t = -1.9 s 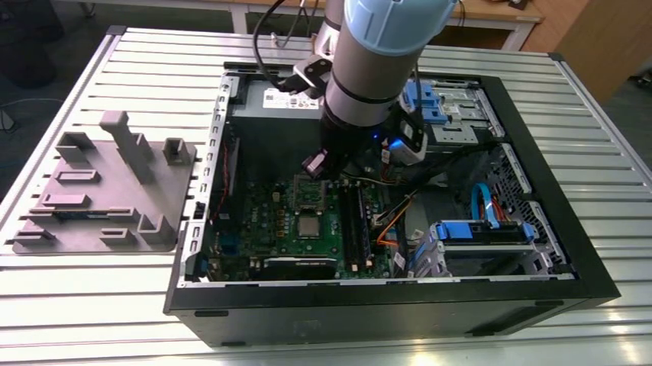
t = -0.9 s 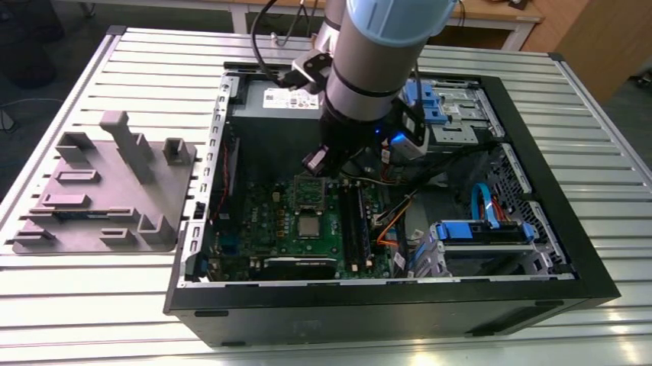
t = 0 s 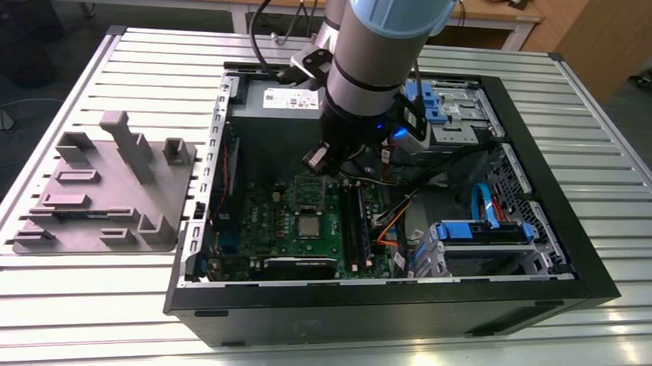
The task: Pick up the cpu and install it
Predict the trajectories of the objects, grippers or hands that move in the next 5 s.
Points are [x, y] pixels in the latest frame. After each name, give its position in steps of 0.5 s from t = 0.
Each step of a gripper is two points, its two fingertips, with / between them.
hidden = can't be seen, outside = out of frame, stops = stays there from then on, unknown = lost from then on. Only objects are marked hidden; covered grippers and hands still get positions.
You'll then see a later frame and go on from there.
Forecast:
metal CPU socket load plate: [309, 192] [309, 192] [309, 192] [309, 192] [309, 193] [309, 193] [309, 195] [309, 197] [309, 199] [309, 201] [309, 217]
gripper: [334, 174]/[334, 174] [334, 174]/[334, 174] [334, 173]/[334, 173] [334, 174]/[334, 174] [334, 176]/[334, 176] [334, 178]/[334, 178] [334, 181]/[334, 181] [334, 184]/[334, 184] [334, 187]/[334, 187] [335, 191]/[334, 191] [335, 195]/[335, 195]

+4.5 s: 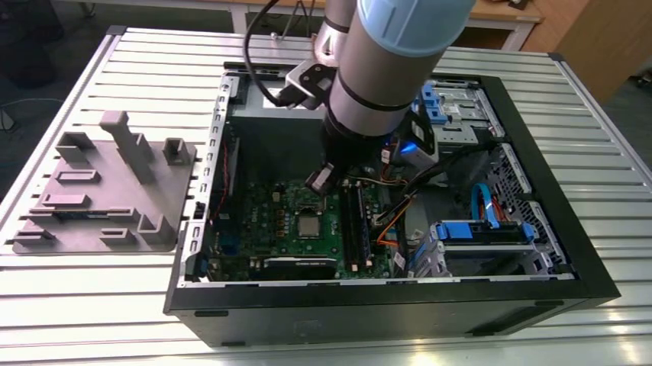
metal CPU socket load plate: [309, 201] [309, 217] [309, 227] stops

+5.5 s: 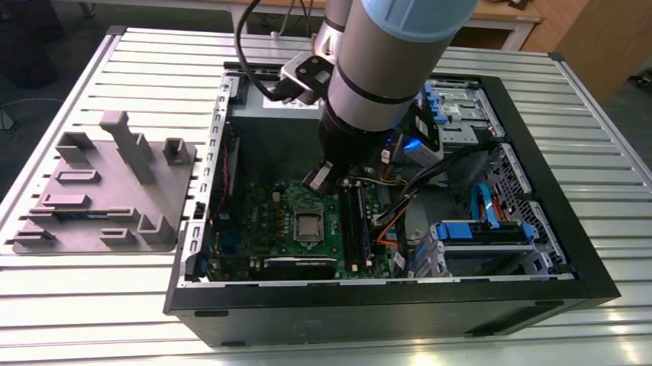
gripper: [333, 191]/[333, 191] [333, 189]/[333, 189] [333, 184]/[333, 184] [332, 174]/[332, 174] [331, 173]/[331, 173] [331, 172]/[331, 172] [331, 171]/[331, 171] [331, 171]/[331, 171] [330, 171]/[330, 172] [330, 174]/[330, 174] [330, 177]/[330, 177]

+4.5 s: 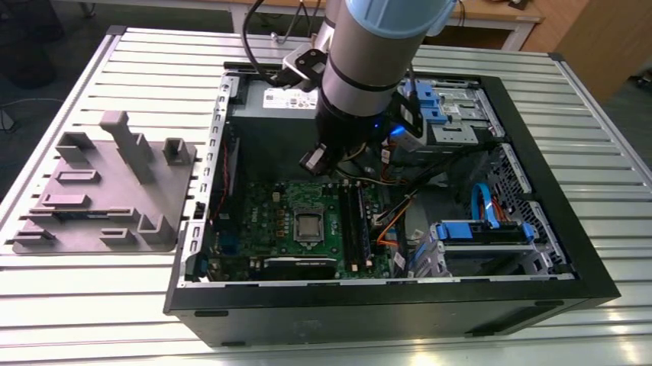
gripper: [330, 174]/[330, 174] [330, 177]/[330, 177] [331, 181]/[331, 181] [331, 183]/[331, 183] [332, 185]/[331, 185] [332, 185]/[332, 185] [333, 185]/[333, 185] [333, 186]/[333, 187] [332, 187]/[332, 187] [330, 189]/[330, 189] [330, 192]/[330, 192]

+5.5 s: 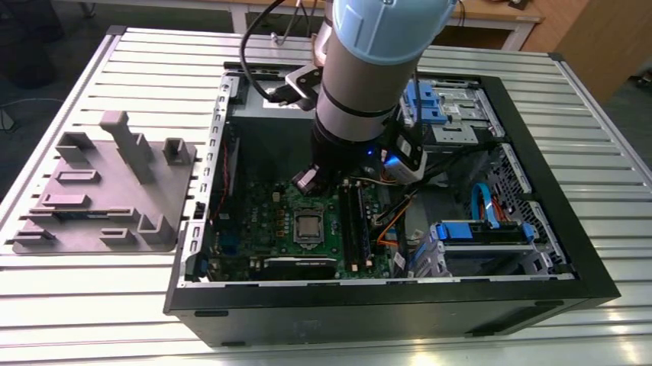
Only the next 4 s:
gripper: [331, 196]/[330, 196] [331, 197]/[331, 197] [331, 200]/[331, 200] [331, 204]/[331, 205] [332, 209]/[332, 209] [332, 213]/[332, 213] [332, 213]/[332, 213] [332, 216]/[332, 216] [332, 219]/[332, 219]

